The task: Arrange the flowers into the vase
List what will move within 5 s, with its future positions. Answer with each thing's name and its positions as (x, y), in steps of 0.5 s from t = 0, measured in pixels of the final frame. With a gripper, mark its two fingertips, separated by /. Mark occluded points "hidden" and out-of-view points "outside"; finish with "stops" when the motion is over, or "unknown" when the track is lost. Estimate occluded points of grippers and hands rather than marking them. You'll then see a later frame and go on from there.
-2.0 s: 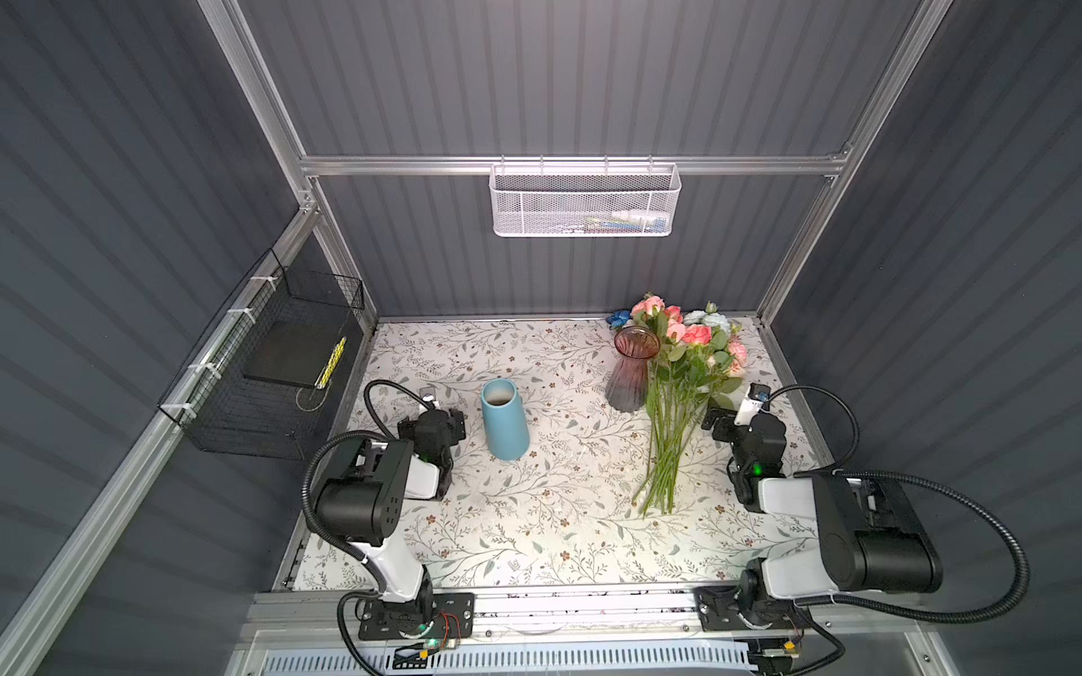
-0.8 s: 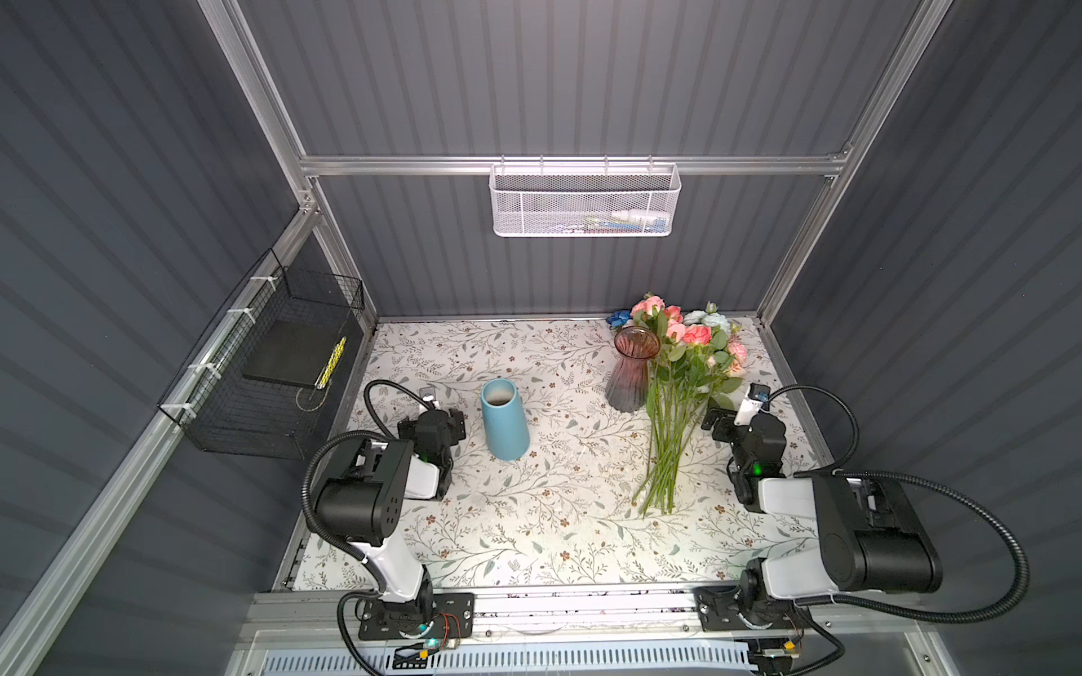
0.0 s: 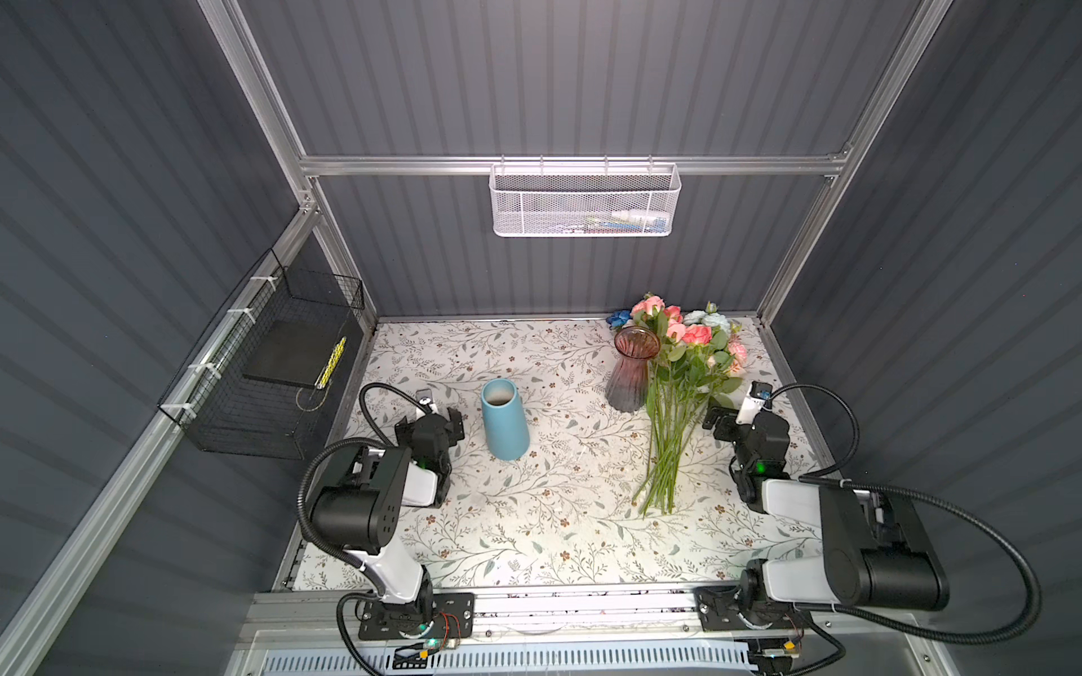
blue ceramic vase: (504, 419) (504, 419) (504, 419) (504, 419) (507, 424) (504, 421) (504, 421) (526, 425) (572, 443) (579, 447) (580, 448)
robot's left gripper: (407, 417)/(448, 409) (381, 387)/(422, 365) (398, 383)/(429, 351) (473, 383)/(495, 363) (492, 399)/(507, 379) (469, 399)/(491, 373) (473, 421)/(482, 407) (504, 431)/(507, 425) (552, 448)/(556, 444) (525, 440)/(549, 426) (511, 447)/(539, 434)
robot's right gripper: (710, 399)/(751, 406) (736, 373)/(779, 389) (732, 377)/(754, 408) (700, 378)/(723, 404) (701, 373)/(724, 399) (695, 372)/(720, 397) (692, 374)/(719, 398) (695, 370)/(723, 395) (684, 368)/(713, 391) (661, 390)/(679, 400) (648, 395)/(661, 401)

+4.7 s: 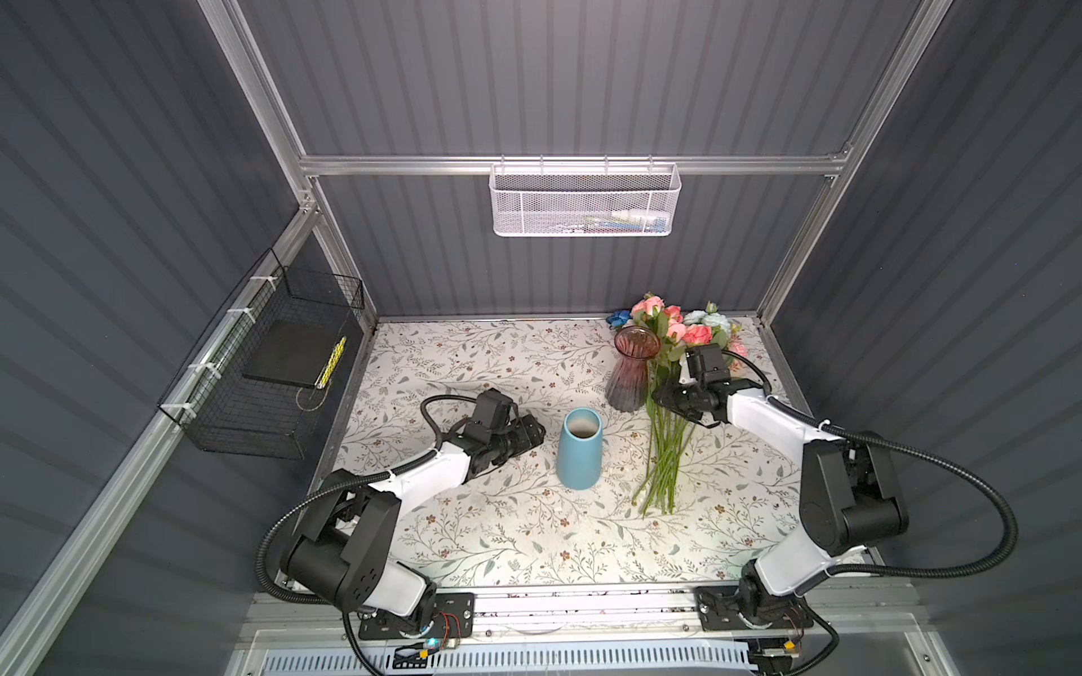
pink glass vase: (631, 368) (624, 368) (617, 368) (592, 363) (574, 362) stops
robot's left gripper: (518, 443)/(545, 429) (507, 446)/(534, 432) (503, 443)/(530, 428) (496, 435)/(523, 419) (493, 436)/(525, 418) (493, 434)/(526, 416) (492, 435)/(525, 417) (491, 421)/(525, 404) (489, 422)/(523, 405) stops
robot's right gripper: (653, 395)/(669, 403) (649, 391)/(660, 395) (634, 387)/(648, 391) (610, 380)/(628, 383) (593, 379)/(618, 382) (629, 373)/(650, 383) (633, 373)/(638, 375) (653, 359)/(654, 360) (635, 362)/(653, 369) (619, 369)/(636, 380) (625, 380)/(628, 382)

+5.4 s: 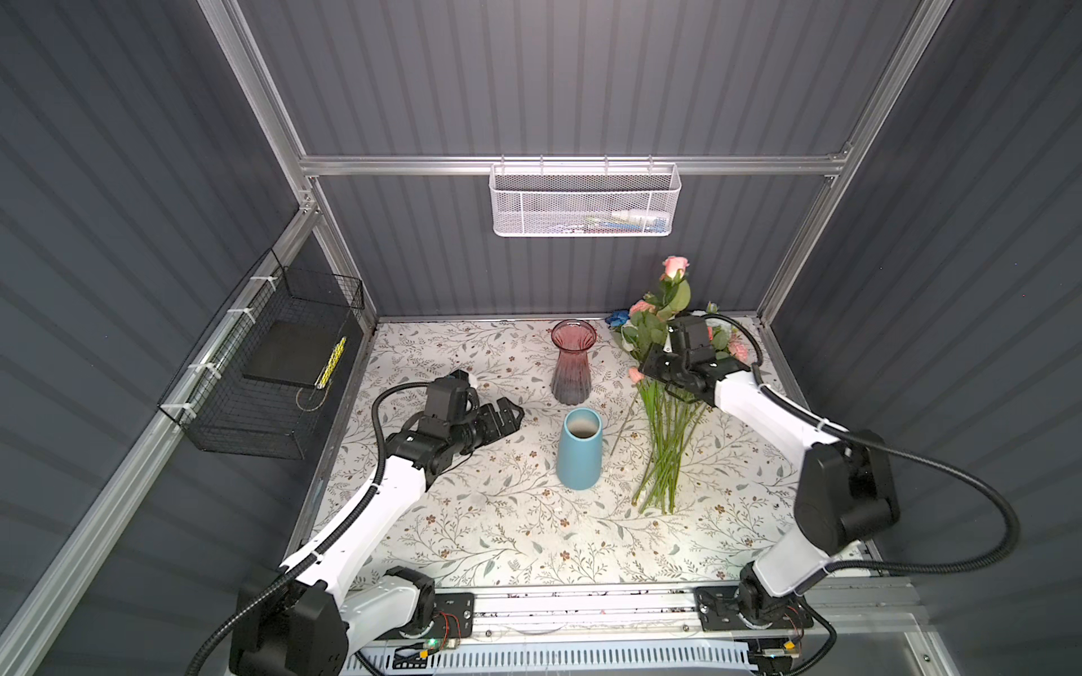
pale pink rose: (658, 330) (706, 250) (638, 222) (576, 289) (562, 331) (560, 338) stops
pale pink rose: (668, 380) (668, 380) (668, 380) (668, 380) (668, 380) (668, 380) (668, 380) (668, 380) (666, 378) (677, 353) (708, 294)
robot's right gripper: (645, 361)/(646, 361) (682, 327)/(684, 327) (604, 289)/(606, 289) (572, 349)/(573, 349) (581, 377)/(605, 367) (666, 380)/(696, 384) (647, 401)/(666, 408) (660, 373)/(669, 377) (663, 381)/(667, 382) (678, 368)/(680, 368) (703, 326)/(704, 326)

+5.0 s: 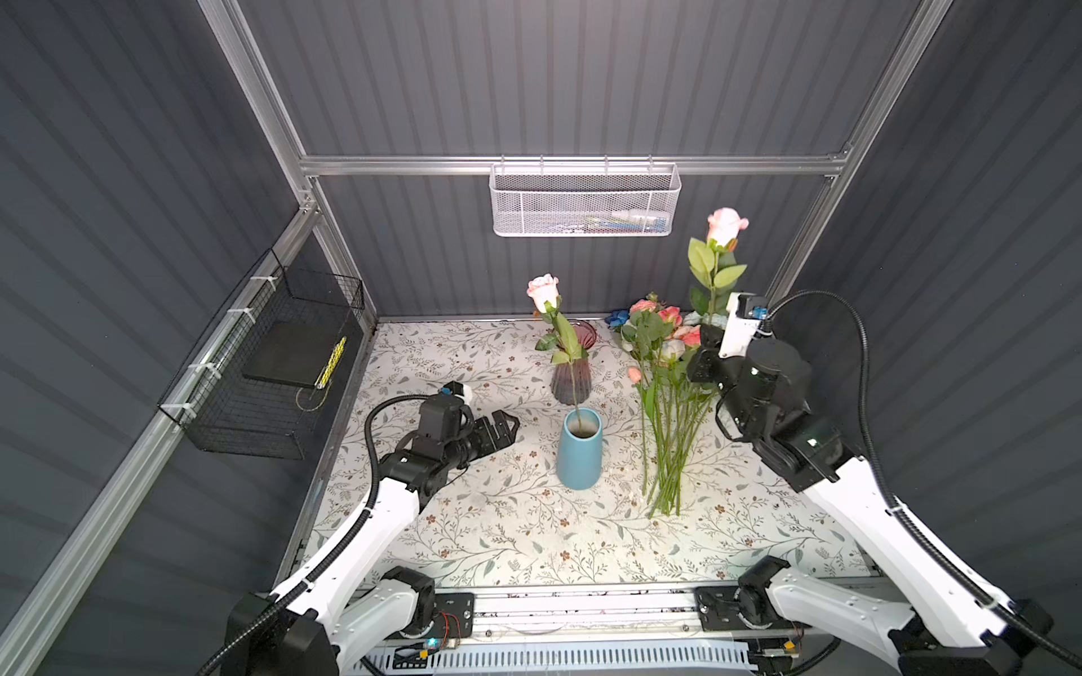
pale pink rose: (708, 294) (669, 237) (588, 250) (574, 314) (569, 331) stops
peach peony stem with bud: (642, 365) (642, 365) (642, 365) (642, 365) (642, 365) (642, 365) (642, 365) (643, 362) (646, 319) (647, 262) (565, 232)
robot's left gripper: (483, 436)/(517, 421) (482, 436)/(517, 421) (481, 436)/(516, 421) (481, 435)/(516, 420) (481, 435)/(516, 421) (481, 435)/(516, 421) (481, 436)/(516, 421) (481, 436)/(515, 422) (490, 425)/(518, 417) (500, 381)/(520, 395) (526, 359)/(538, 380)
robot's right gripper: (703, 326)/(704, 326) (635, 267)/(637, 267) (585, 286)/(587, 285) (578, 359)/(599, 349) (626, 385)/(650, 378) (638, 384)/(654, 388) (632, 398)/(644, 401) (637, 407)/(638, 407) (639, 391)/(640, 391) (628, 389)/(629, 389) (536, 413)/(537, 412)

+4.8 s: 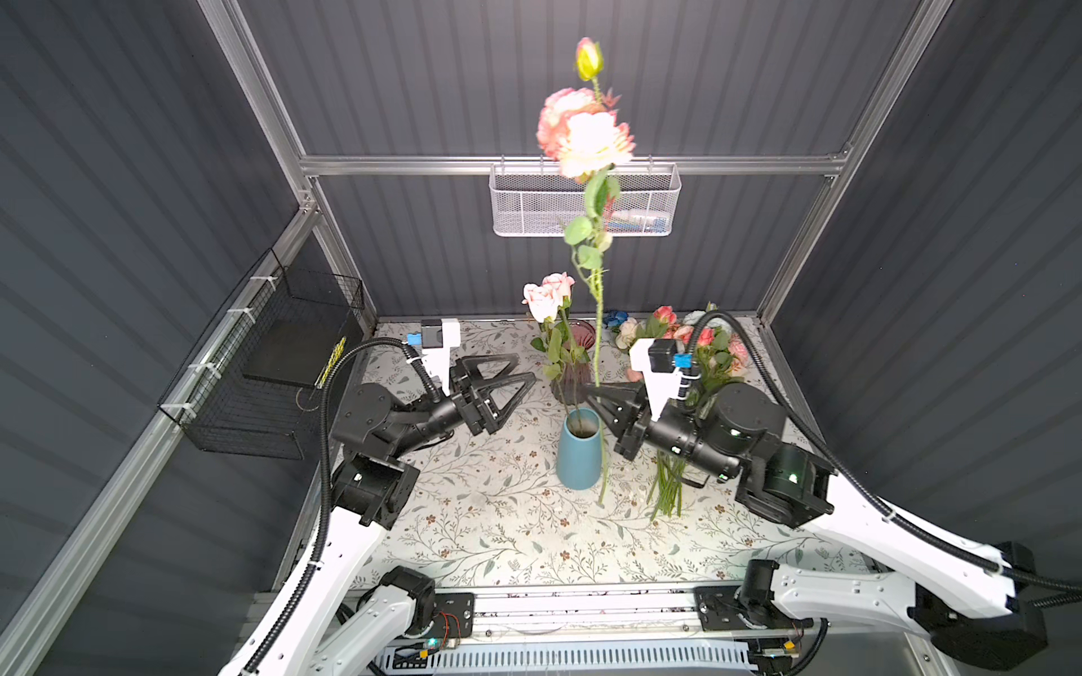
peach peony stem with bud: (592, 220) (524, 251) (473, 234) (497, 197) (536, 199) (562, 237) (587, 290) (593, 301) stops
robot's left gripper: (518, 358)/(532, 378) (526, 362)/(531, 370) (526, 327)/(527, 329) (545, 290)/(546, 291) (571, 293)/(573, 295) (579, 317)/(582, 319) (551, 316)/(587, 347) (495, 348)/(537, 378) (484, 413)/(523, 425) (481, 431)/(520, 437) (480, 431)/(519, 437)
robot's right gripper: (581, 389)/(583, 388) (520, 427)/(522, 425) (561, 421)/(579, 396) (649, 397)/(669, 375) (656, 400)/(676, 379) (656, 405)/(676, 384) (649, 401)/(674, 382) (658, 401)/(681, 406) (646, 382)/(660, 387) (645, 373)/(655, 376) (649, 376)/(651, 376)

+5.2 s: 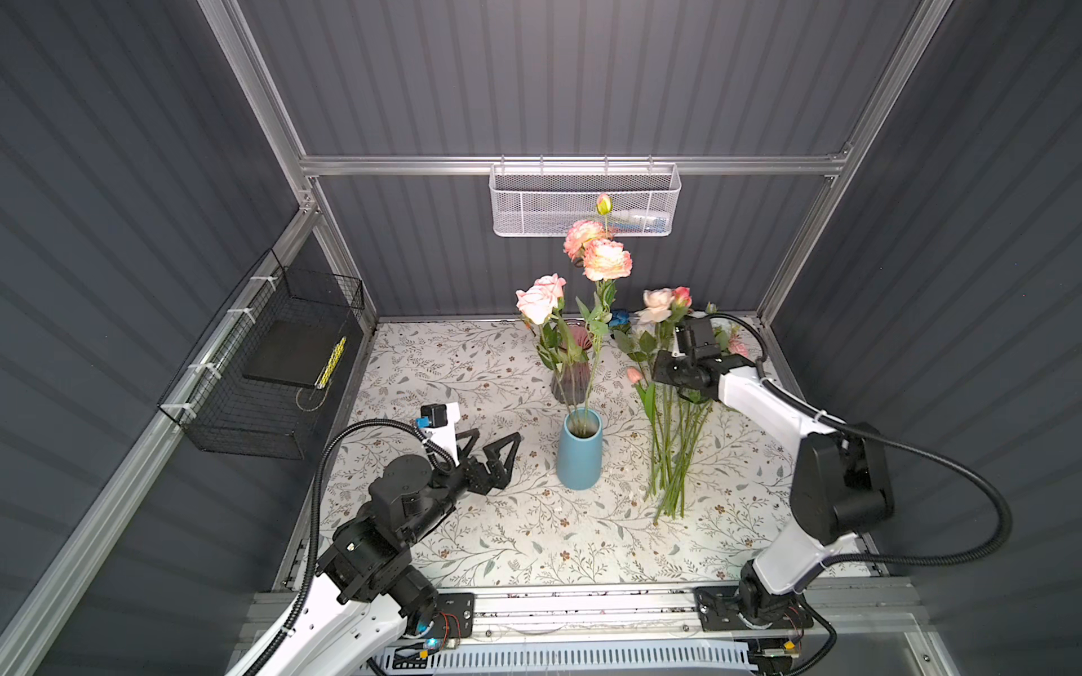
coral red rose: (676, 360) (710, 321) (709, 354) (697, 379) (710, 366) (708, 386) (700, 411) stops
cream rose: (666, 363) (690, 343) (692, 386) (690, 387) (697, 388) (695, 395) stops
robot's right gripper: (659, 369)/(661, 369) (693, 341)/(695, 341) (702, 364)/(704, 364) (686, 383)/(687, 384) (708, 357)/(709, 358) (701, 371)/(705, 377) (689, 372)/(705, 382) (700, 408)/(711, 416) (706, 418)/(716, 425) stops

